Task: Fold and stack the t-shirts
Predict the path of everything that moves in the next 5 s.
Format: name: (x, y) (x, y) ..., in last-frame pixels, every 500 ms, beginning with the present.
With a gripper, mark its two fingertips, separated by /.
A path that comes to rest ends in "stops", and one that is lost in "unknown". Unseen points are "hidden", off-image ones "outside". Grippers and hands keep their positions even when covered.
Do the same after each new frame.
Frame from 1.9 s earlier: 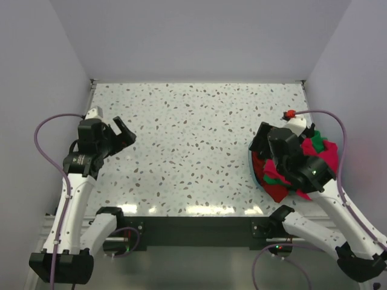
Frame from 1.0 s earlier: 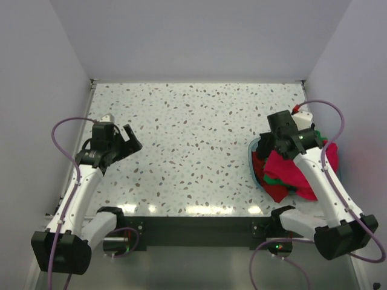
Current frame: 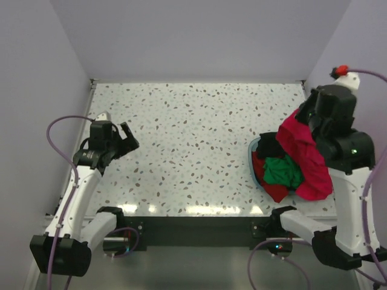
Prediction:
crimson t-shirt: (307, 155) (243, 111) (140, 106) (159, 138) (171, 158) (171, 158) (171, 159) (171, 159) (180, 130) (217, 130) (202, 121)
robot's left gripper: (119, 152)/(137, 143) (115, 153)/(135, 143) (107, 157)/(127, 145) (109, 172)/(129, 160) (126, 196)/(143, 184) (137, 188)/(153, 177) (152, 179)/(152, 179) (146, 174)/(146, 174) (139, 113)/(139, 113) (135, 71)/(135, 71) (138, 52)/(138, 52)
robot's right gripper: (302, 105)/(302, 105) (210, 51)/(210, 51) (181, 73)/(181, 73) (224, 143)/(246, 141) (203, 145)/(223, 141) (178, 125)/(196, 119) (178, 131)/(194, 125) (202, 128)/(202, 128) (248, 80)/(248, 81) (307, 65)/(307, 65) (249, 47)/(249, 47)

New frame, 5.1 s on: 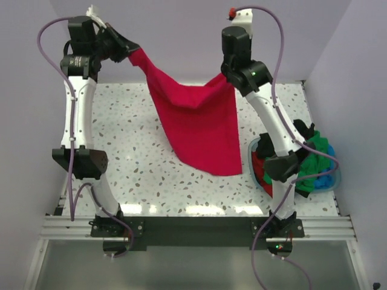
crimson t-shirt: (197, 118) (185, 79) (184, 143) (186, 146) (187, 147) (179, 151) (169, 147) (170, 145) (171, 139) (172, 128) (173, 120)
robot's left gripper: (137, 45)/(137, 45) (102, 47)/(102, 47) (93, 157)/(108, 140) (117, 159)/(134, 145) (127, 163)/(143, 152) (136, 118)/(151, 108) (168, 96)/(180, 89) (143, 105)/(161, 98) (131, 170)/(149, 162) (132, 153)/(149, 146) (130, 131)/(147, 123)
robot's right gripper: (244, 46)/(244, 46) (271, 39)/(271, 39) (237, 160)/(254, 161) (197, 135)/(217, 131) (188, 145)/(205, 140) (158, 168)/(177, 164) (150, 154)/(170, 150) (195, 146)/(215, 146) (205, 154)/(224, 153) (208, 145)/(227, 146) (206, 127)/(225, 128)

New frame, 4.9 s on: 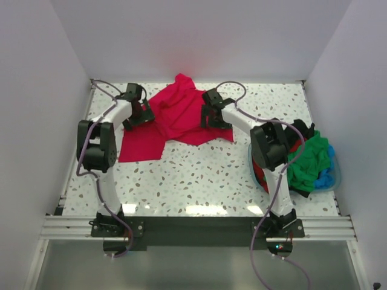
crimson t-shirt: (173, 120) (174, 119) (174, 119) (173, 120) (171, 123) (171, 123) (169, 127) (169, 127) (169, 127) (170, 115) (162, 128)
robot's left gripper: (133, 130)/(150, 122) (107, 165)/(124, 153) (115, 165)/(129, 155) (123, 157)/(123, 157) (114, 165)/(114, 165) (112, 165)/(112, 165) (103, 168)/(103, 168) (103, 167)/(103, 167) (103, 166)/(103, 166) (84, 121)/(84, 121) (13, 74)/(13, 74)
robot's right gripper: (206, 127)/(224, 128) (215, 130)/(235, 133) (220, 138)/(240, 141) (225, 139)/(245, 142) (217, 132)/(236, 135) (215, 135)/(233, 138) (220, 137)/(237, 141) (221, 144)/(237, 147) (225, 146)/(225, 146) (235, 113)/(235, 113) (279, 81)/(279, 81)

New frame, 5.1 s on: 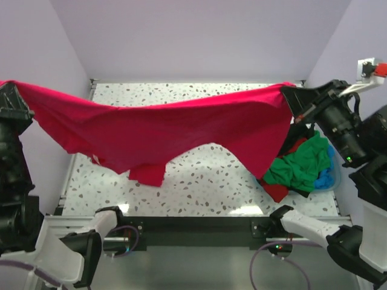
crimson t-shirt: (160, 130) (156, 154) (165, 144) (168, 135) (162, 114) (144, 109) (151, 143) (165, 155) (168, 148) (168, 146) (170, 150)
robot's left gripper: (9, 80)/(9, 80) (48, 62)/(48, 62) (109, 85)/(109, 85) (123, 95)/(123, 95) (91, 64)/(91, 64) (17, 52)/(17, 52) outside (104, 77)/(104, 77) (125, 91)/(125, 91) (119, 99)/(119, 99) (114, 125)/(114, 125)
robot's right gripper: (282, 85)/(282, 85) (247, 95)/(247, 95) (225, 90)/(225, 90) (224, 89)/(224, 89) (235, 74)/(235, 74) (281, 68)/(281, 68) (284, 86)/(284, 86) (234, 95)/(234, 95) (219, 92)/(219, 92) (220, 91)/(220, 91) (226, 95)/(226, 95)

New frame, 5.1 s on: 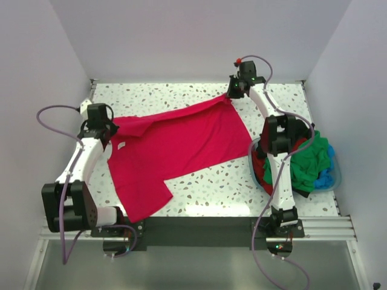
crimson t-shirt: (171, 152) (171, 154) (171, 154) (171, 153) (169, 147) (170, 127) (170, 122) stops
robot's left gripper: (112, 129)/(112, 129) (116, 154)/(116, 154) (107, 168)/(122, 153) (116, 142)/(130, 129) (119, 126)/(133, 115) (124, 99)/(138, 90) (117, 97)/(132, 87) (106, 170)/(122, 156) (105, 182)/(119, 166) (108, 175)/(116, 166) (112, 169)/(112, 169)
robot's right gripper: (227, 97)/(227, 97) (228, 101)/(228, 101) (226, 103)/(240, 103) (199, 102)/(215, 99) (207, 105)/(223, 105) (210, 93)/(225, 95) (208, 88)/(225, 90) (213, 123)/(233, 123) (222, 138)/(242, 140) (221, 144)/(241, 145) (217, 139)/(237, 142)

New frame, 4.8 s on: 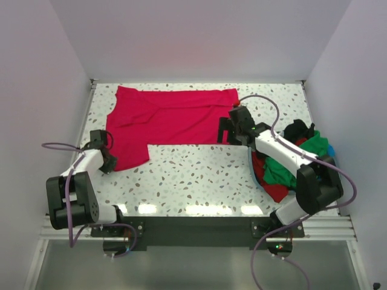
crimson t-shirt: (170, 122) (170, 122) (170, 122) (170, 122) (170, 121) (169, 116) (170, 111) (171, 109) stops
robot's left gripper: (112, 169)/(112, 169) (112, 169)/(112, 169) (111, 168)/(111, 168) (111, 166)/(111, 166) (113, 154)/(113, 154) (117, 128)/(117, 128) (118, 106)/(118, 106) (122, 103)/(122, 103) (118, 99)/(118, 99) (115, 94)/(115, 94) (113, 103)/(123, 88)
robot's right gripper: (219, 140)/(239, 141) (220, 140)/(238, 145) (227, 138)/(242, 146) (232, 138)/(236, 140) (234, 138)/(234, 138) (232, 118)/(232, 118) (231, 106)/(231, 106) (232, 106)/(232, 106) (233, 107)/(233, 107) (234, 108)/(234, 108) (227, 96)/(242, 101)

